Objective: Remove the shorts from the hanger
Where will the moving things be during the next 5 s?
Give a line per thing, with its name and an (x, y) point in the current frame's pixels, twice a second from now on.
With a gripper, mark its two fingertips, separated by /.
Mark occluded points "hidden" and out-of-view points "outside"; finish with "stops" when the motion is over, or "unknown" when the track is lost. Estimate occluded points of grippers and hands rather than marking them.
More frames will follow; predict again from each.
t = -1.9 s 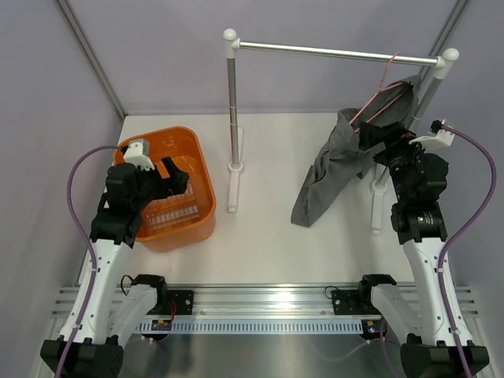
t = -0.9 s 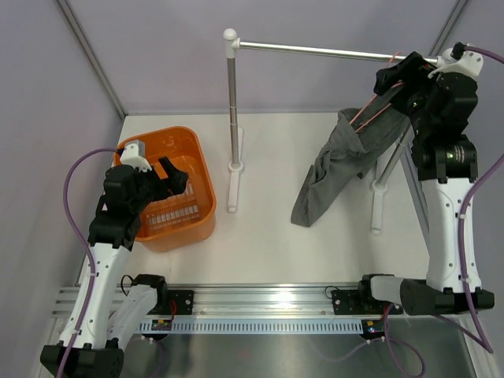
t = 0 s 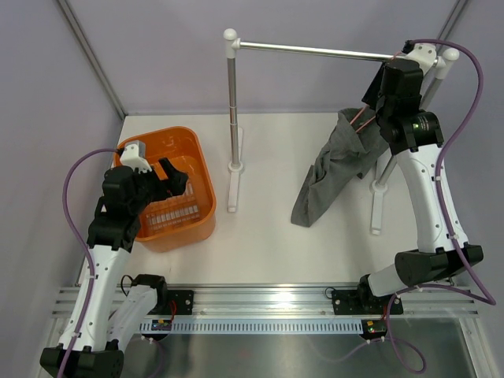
grey shorts: (354, 148) (353, 154) (351, 158) (350, 158) (347, 165) (335, 184) (323, 203) (317, 211) (315, 213) (315, 209) (312, 205)
pink wire hanger: (380, 101) hidden hidden hidden (371, 104) (351, 131) (330, 157) (317, 168) (313, 166) (310, 162) (309, 161)
robot's left gripper: (160, 180)/(186, 175) (160, 180)/(186, 175) (160, 181)/(186, 176) (159, 181)/(185, 176) (158, 181)/(184, 176) (161, 177)/(187, 172) (197, 162)/(221, 162) (252, 147)/(278, 152) (276, 146)/(303, 152) (281, 146)/(289, 148) (271, 130)/(271, 130)
robot's right gripper: (374, 89)/(390, 95) (386, 87)/(388, 88) (385, 82)/(394, 85) (388, 80)/(389, 80) (378, 82)/(379, 82) (368, 86)/(369, 86) (328, 133)/(329, 133) (311, 149)/(312, 149) (308, 147)/(309, 147) stops

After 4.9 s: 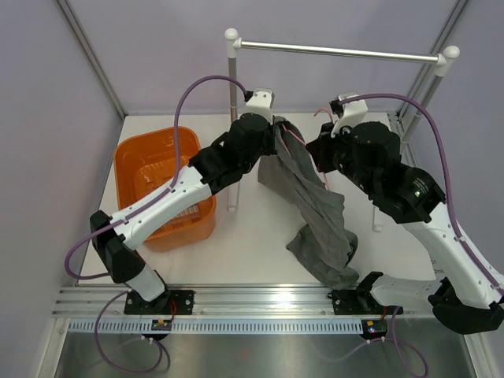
grey shorts: (312, 205) (310, 207) (313, 222) (275, 192) (215, 149) (155, 119) (168, 157) (176, 184) (175, 188) stops
pink wire hanger: (309, 161) (311, 160) (320, 154) (328, 140) (334, 132) (336, 139) (332, 153) (329, 157) (328, 129) (328, 112) (327, 108)
robot's left gripper: (272, 132)/(272, 132) (264, 126)/(265, 126) (278, 153)/(278, 153) (273, 160)/(273, 160) (150, 39)/(150, 39) (127, 37)/(127, 37) (160, 126)/(160, 126) (159, 177)/(185, 165) (160, 164)/(188, 158) stops
robot's right gripper: (309, 145)/(310, 145) (313, 147)/(314, 146) (321, 139)/(322, 138) (317, 109)/(318, 109) (343, 105)/(344, 104) (340, 111)/(341, 111) (337, 127)/(338, 127) (323, 135)/(324, 134) (324, 98)/(325, 98) (326, 72)/(327, 72) (327, 75)/(328, 75)

